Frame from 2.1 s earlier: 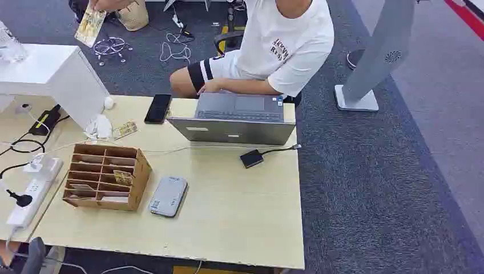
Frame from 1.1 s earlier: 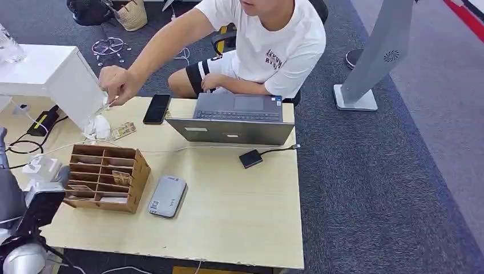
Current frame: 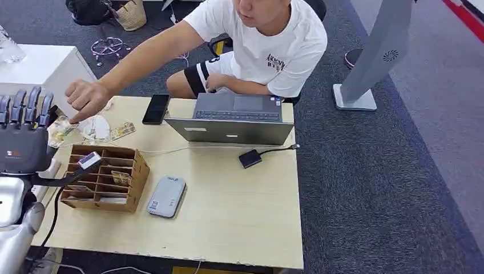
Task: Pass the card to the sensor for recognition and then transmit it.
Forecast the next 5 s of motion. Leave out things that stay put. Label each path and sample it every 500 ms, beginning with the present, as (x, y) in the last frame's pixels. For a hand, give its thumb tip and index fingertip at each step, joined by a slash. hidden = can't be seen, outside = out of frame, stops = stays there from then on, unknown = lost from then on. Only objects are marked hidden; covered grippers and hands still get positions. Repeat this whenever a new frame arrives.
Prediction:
yellow patterned card: (59, 131) hidden hidden hidden hidden hidden hidden hidden hidden hidden (111, 86)
robot hand: (55, 147)/(51, 95) (50, 144)/(57, 121) (70, 154)/(77, 132) (110, 164)/(119, 144) (145, 176)/(154, 157) (153, 191)/(161, 174) (154, 193)/(161, 177) (132, 164)/(140, 146) (114, 137)/(121, 116) (107, 123)/(111, 93) (101, 109)/(101, 69)
human hand on the left: (72, 122)/(73, 114) (73, 125)/(70, 120) (197, 76)/(191, 77) (208, 78)/(201, 79) (214, 76)/(207, 77) (204, 63)/(196, 63) (208, 67)/(202, 62) outside outside outside outside
human hand on the right: (209, 80)/(206, 89) (209, 82)/(207, 91) (211, 82)/(208, 91) (218, 80)/(213, 89) (225, 80)/(218, 88) (230, 84)/(225, 92) (221, 78)/(215, 86) (202, 59)/(195, 66) (182, 46)/(174, 52) (156, 54)/(148, 64) (131, 63)/(122, 76)

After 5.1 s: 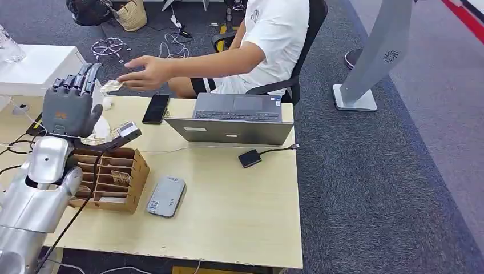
yellow patterned card: (111, 86) (165, 123) (166, 124) (167, 125) (163, 123) (149, 114) (168, 128) (175, 134) stops
robot hand: (100, 106)/(99, 64) (116, 140)/(107, 98) (111, 200)/(104, 155) (94, 232)/(86, 184) (72, 241)/(63, 191) (71, 236)/(59, 187) (69, 227)/(53, 180) (67, 223)/(51, 177) (71, 224)/(55, 178) (74, 224)/(60, 178) (77, 225)/(63, 180)
human hand on the left: outside (186, 73)/(176, 78) (204, 65)/(192, 64) (193, 89)/(184, 90) (164, 121)/(159, 127) (147, 106)/(143, 112) (173, 110)/(167, 115) (196, 86)/(191, 89) (196, 84)/(191, 87) stops
human hand on the right: (126, 65)/(117, 79) (184, 68)/(175, 79) (215, 69)/(212, 78) (219, 74)/(219, 83) (205, 82)/(202, 91) (188, 84)/(187, 93) (193, 83)/(190, 92) (198, 79)/(193, 89) stops

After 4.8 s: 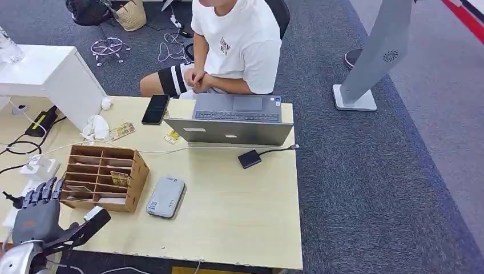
robot hand: (76, 224)/(62, 179) (78, 227)/(63, 182) (79, 230)/(66, 186) (79, 228)/(67, 185) (79, 227)/(66, 184) (77, 226)/(64, 183) (73, 220)/(64, 185) (68, 208)/(69, 195) (65, 200)/(69, 191) (56, 169)/(61, 162) (51, 147)/(45, 128)
human hand on the left: (196, 82)/(191, 86) (196, 80)/(191, 84) (196, 80)/(191, 84) (195, 80)/(191, 84) (195, 80)/(191, 84) (195, 81)/(191, 84) (195, 81)/(191, 85) (195, 81)/(191, 85) (187, 80)/(182, 85) (146, 76)/(142, 83) (118, 82)/(111, 86)

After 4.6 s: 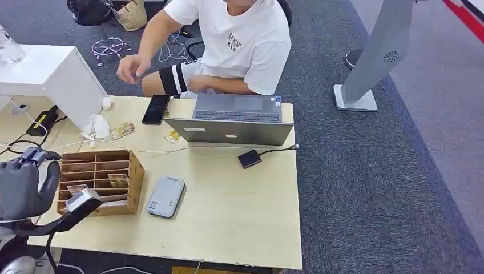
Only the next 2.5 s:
yellow patterned card: hidden hidden (73, 98) (74, 124) (76, 168) (77, 211)
robot hand: (54, 163)/(59, 157) (50, 143)/(41, 121) (46, 124)/(24, 85) outside outside outside
human hand on the left: (138, 75)/(134, 83) (113, 83)/(105, 86) (87, 92)/(77, 90) (82, 121)/(72, 119) (90, 163)/(84, 166) (98, 206)/(95, 213)
human hand on the right: (193, 80)/(191, 89) (193, 83)/(191, 91) (193, 85)/(191, 93) (193, 87)/(190, 95) stops

